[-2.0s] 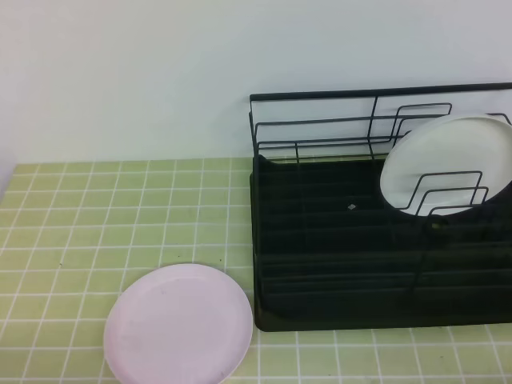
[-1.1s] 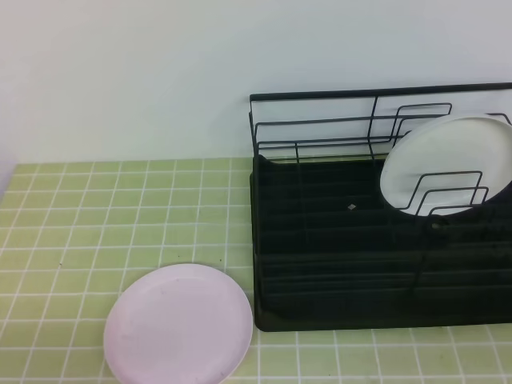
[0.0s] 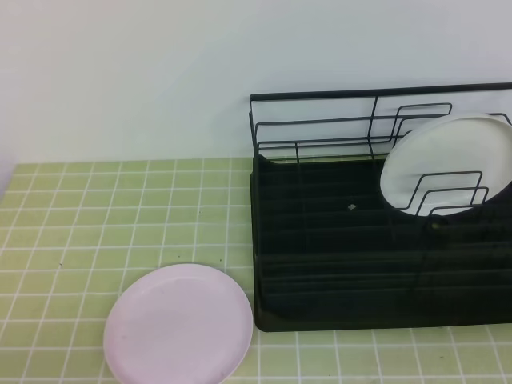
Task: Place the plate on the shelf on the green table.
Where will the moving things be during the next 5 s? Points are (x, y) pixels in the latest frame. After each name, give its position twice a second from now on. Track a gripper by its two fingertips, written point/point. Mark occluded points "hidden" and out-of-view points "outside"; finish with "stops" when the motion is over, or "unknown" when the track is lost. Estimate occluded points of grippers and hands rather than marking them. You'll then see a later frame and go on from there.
left gripper: outside outside (13, 349)/(2, 381) (42, 286)/(42, 327) (94, 261)/(87, 288) (109, 273)/(100, 303) (125, 286)/(114, 317) (138, 296)/(127, 327) (132, 289)/(114, 316) (115, 242)/(97, 260) (122, 248)/(105, 269)

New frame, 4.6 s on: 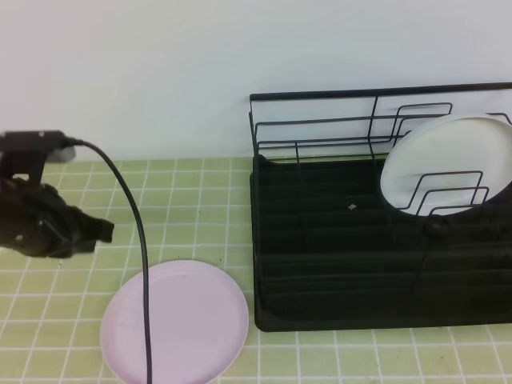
pink plate: (174, 323) (178, 323) (181, 323) (181, 311) (179, 245) (208, 165) (292, 203) (347, 230) (368, 232) (419, 164) (466, 93)
left gripper: (111, 230)/(94, 246) (125, 253)/(107, 275) (138, 275)/(121, 304) (140, 272)/(124, 301) (123, 213)/(116, 231) (128, 142)/(135, 155) (209, 166)/(208, 179) (259, 176)/(253, 197) (277, 176)/(265, 200) (296, 210)/(282, 231) (301, 244)/(287, 263)
right gripper: outside outside outside outside outside outside (472, 205)/(474, 232) (455, 207)/(458, 233) (427, 220)/(435, 235) outside outside

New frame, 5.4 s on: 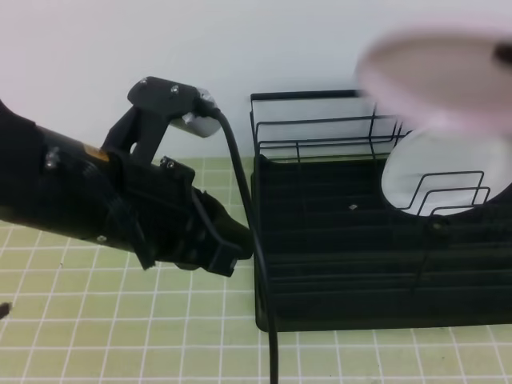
pink plate: (453, 79) (494, 124) (471, 144) (461, 162) (455, 167) (453, 176) stops
left gripper: (251, 244)/(236, 264) (227, 225)/(221, 241) (204, 207)/(199, 226) (201, 203)/(196, 222) (199, 203)/(193, 223) (196, 208)/(190, 227) (177, 192)/(184, 216) (164, 242)/(162, 296) (138, 279)/(134, 350) (142, 288)/(137, 354) (84, 272)/(80, 360)
right gripper: (496, 52)/(501, 66) outside (494, 125)/(495, 107) (483, 148)/(483, 131) (481, 149)/(481, 131) (500, 148)/(503, 121) outside outside outside outside outside

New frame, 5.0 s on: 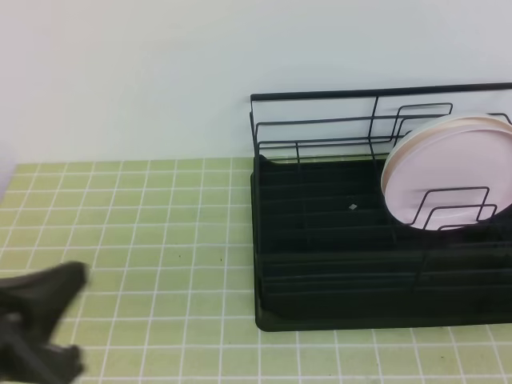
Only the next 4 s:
left gripper: (84, 272)/(80, 360) (12, 363)/(4, 381) (6, 330)/(0, 372) outside outside outside outside outside outside

